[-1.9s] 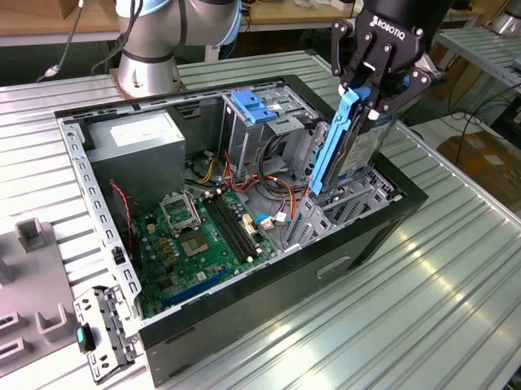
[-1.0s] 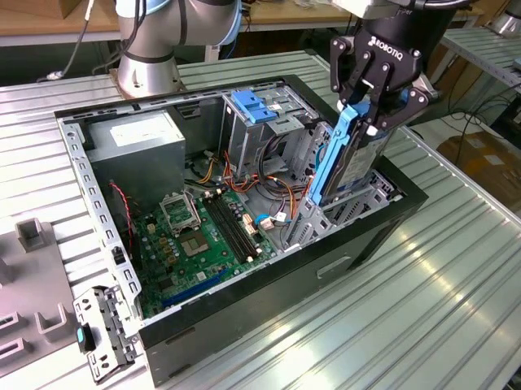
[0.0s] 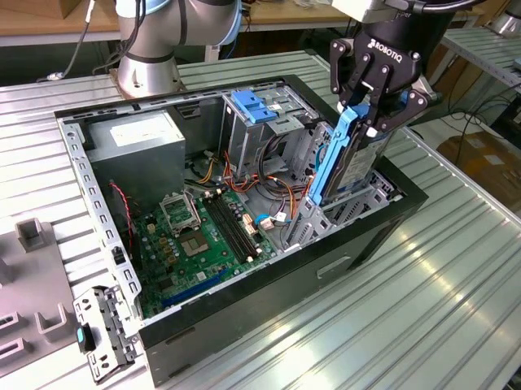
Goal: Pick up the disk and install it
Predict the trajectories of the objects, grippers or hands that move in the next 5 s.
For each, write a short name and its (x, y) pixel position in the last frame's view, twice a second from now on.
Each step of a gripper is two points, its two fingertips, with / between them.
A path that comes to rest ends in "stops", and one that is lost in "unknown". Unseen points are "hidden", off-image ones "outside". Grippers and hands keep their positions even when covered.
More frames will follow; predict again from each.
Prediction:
hard disk in blue caddy: (355, 152) (354, 152) (354, 154) (352, 157) (351, 161) (350, 163) (349, 166) (348, 169) (346, 171) (345, 174) (343, 177)
gripper: (345, 132)/(361, 144) (346, 132)/(361, 144) (345, 134)/(360, 147) (343, 137)/(358, 150) (342, 140)/(357, 152) (340, 144)/(354, 157) (339, 147)/(353, 160) (338, 149)/(352, 162) (337, 152)/(351, 164) (335, 154)/(349, 167) (334, 158)/(347, 171)

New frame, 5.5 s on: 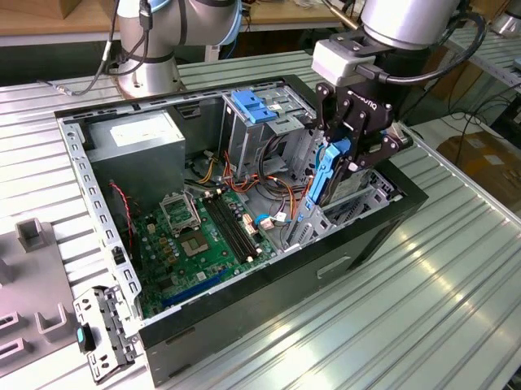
hard disk in blue caddy: (342, 180) (340, 184) (338, 189) (336, 193) (335, 196) (332, 204) (328, 212) stops
gripper: (332, 163)/(345, 175) (330, 167)/(343, 180) (328, 172)/(341, 184) (326, 176)/(339, 188) (325, 178)/(338, 190) (325, 178)/(338, 191) (324, 176)/(340, 192) (327, 180)/(336, 189) (331, 184)/(332, 185) stops

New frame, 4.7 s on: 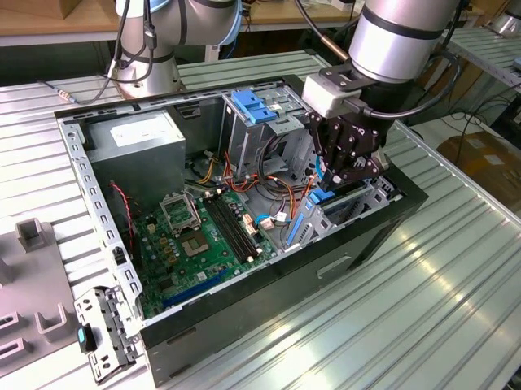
gripper: (331, 185)/(331, 185) (331, 185)/(332, 185) (332, 184)/(332, 184) (340, 179)/(340, 180) (344, 177)/(345, 177) (346, 173)/(347, 174) (350, 170)/(350, 171) (353, 169)/(353, 169) (355, 168)/(355, 169) (360, 167)/(360, 167) (363, 166)/(363, 166)

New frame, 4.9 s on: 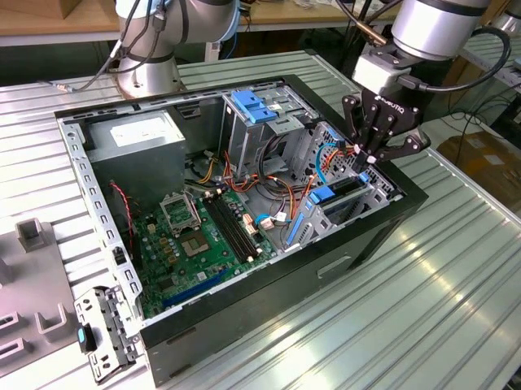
gripper: (362, 166)/(362, 166) (364, 163)/(365, 163) (368, 160)/(369, 160) (371, 157)/(371, 157) (373, 156)/(374, 156) (378, 153)/(378, 154) (379, 152)/(380, 152) (380, 152)/(381, 152) (381, 151)/(382, 151) (381, 150)/(382, 150) (379, 146)/(380, 146)

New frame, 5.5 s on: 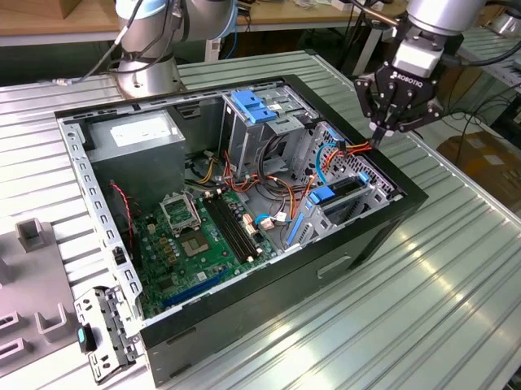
gripper: (376, 141)/(376, 141) (371, 135)/(375, 137) (368, 133)/(377, 136) (368, 133)/(377, 136) (367, 133)/(377, 135) (369, 133)/(378, 135) (369, 134)/(378, 136) (369, 134)/(378, 136) (369, 134)/(378, 136) (367, 134)/(380, 136) (366, 137)/(379, 139)

